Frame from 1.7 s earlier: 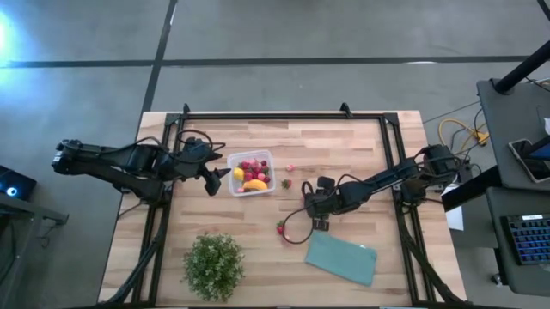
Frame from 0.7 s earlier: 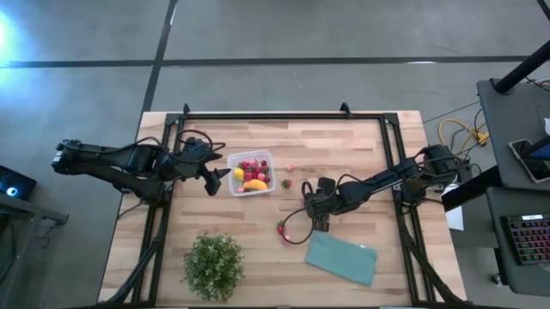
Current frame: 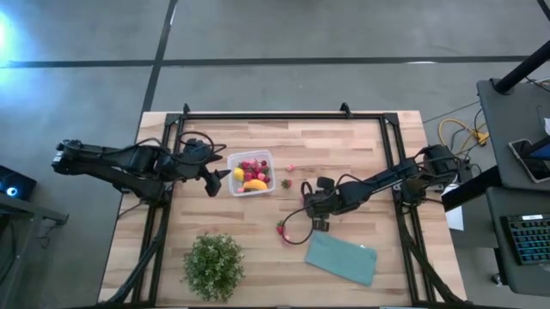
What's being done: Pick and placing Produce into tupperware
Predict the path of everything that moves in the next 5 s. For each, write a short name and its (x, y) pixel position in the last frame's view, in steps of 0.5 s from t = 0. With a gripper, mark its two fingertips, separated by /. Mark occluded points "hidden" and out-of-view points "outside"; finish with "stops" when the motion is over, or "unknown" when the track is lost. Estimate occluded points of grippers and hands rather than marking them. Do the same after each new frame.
robot's left gripper: (222, 156)/(229, 168) (222, 158)/(229, 169) (222, 158)/(229, 169) (222, 158)/(229, 169) (222, 158)/(230, 169) (222, 158)/(230, 169) (222, 158)/(230, 169) (222, 159)/(229, 170) (219, 157)/(226, 169) (207, 154)/(212, 167) (204, 162)/(209, 173)
robot's right gripper: (312, 208)/(312, 202) (313, 210)/(314, 203) (308, 214)/(310, 201) (307, 208)/(309, 196) (305, 210)/(306, 197) (304, 210)/(305, 200) (302, 208)/(303, 200) (272, 193)/(273, 186) (251, 185)/(252, 177) (259, 172)/(261, 161) (270, 168)/(274, 153)

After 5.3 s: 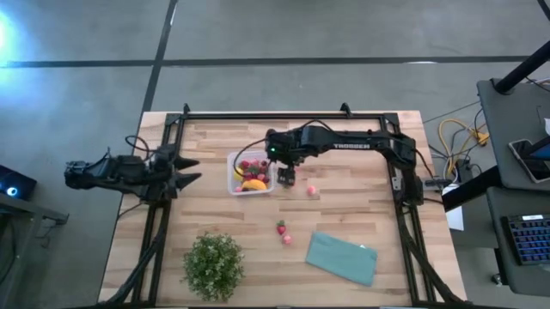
robot's left gripper: (201, 163)/(203, 174) (210, 169)/(212, 179) (213, 174)/(215, 184) stops
robot's right gripper: (281, 170)/(284, 156) (306, 178)/(311, 165) (317, 189)/(320, 175) (314, 190)/(316, 176) (312, 191)/(313, 177) (311, 195)/(312, 181) (310, 195)/(312, 181) (310, 193)/(312, 183) (297, 186)/(299, 180) (267, 170)/(269, 164) (252, 179)/(255, 170)

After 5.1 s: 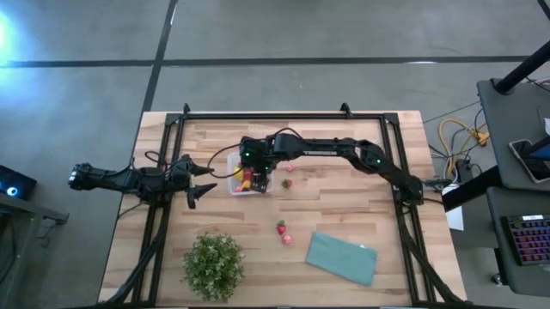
robot's right gripper: (253, 181)/(256, 170) (281, 168)/(286, 154) (286, 180)/(293, 170) (337, 150)/(346, 140) (310, 209)/(315, 198) (309, 241)/(309, 227) (297, 247)/(297, 233) (284, 252)/(285, 238) (279, 251)/(281, 237) stops

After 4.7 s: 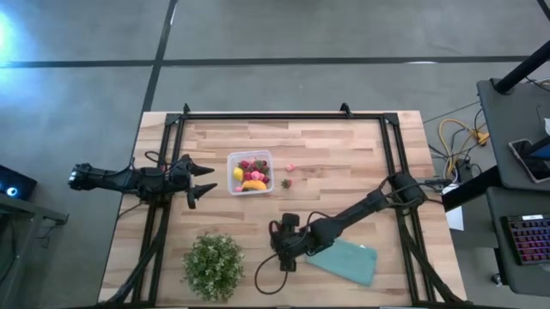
robot's right gripper: (274, 251)/(275, 237) (275, 251)/(276, 238) (274, 250)/(276, 237) (276, 248)/(276, 240) (263, 216)/(265, 209) (259, 176)/(262, 171) (267, 182)/(271, 172) (280, 225)/(283, 213) (280, 230)/(286, 220) stops

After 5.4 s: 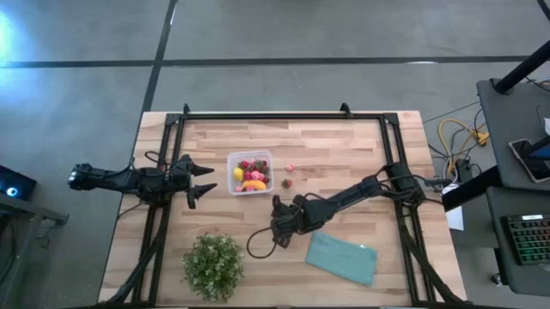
robot's right gripper: (279, 224)/(284, 215) (276, 218)/(280, 212) (258, 195)/(262, 189) (253, 169)/(259, 162) (275, 174)/(282, 164) (287, 194)/(289, 181) (287, 190)/(288, 177) (288, 191)/(288, 179) (288, 189)/(287, 178) (286, 187)/(286, 179) (285, 181)/(285, 173)

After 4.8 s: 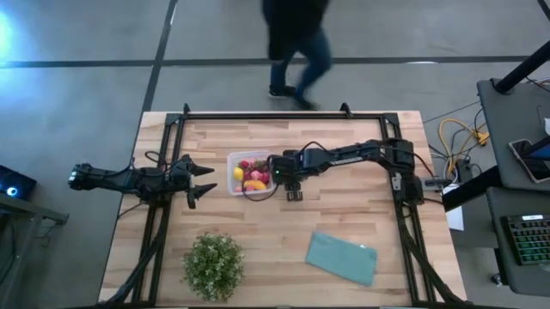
robot's right gripper: (286, 185)/(285, 177) (265, 173)/(266, 165) (254, 177)/(256, 166) (287, 167)/(291, 154) (287, 172)/(289, 159) (290, 172)/(291, 161) (289, 172)/(290, 161) (288, 168)/(289, 163) (282, 164)/(283, 160) (253, 174)/(255, 168) (250, 164)/(255, 151)

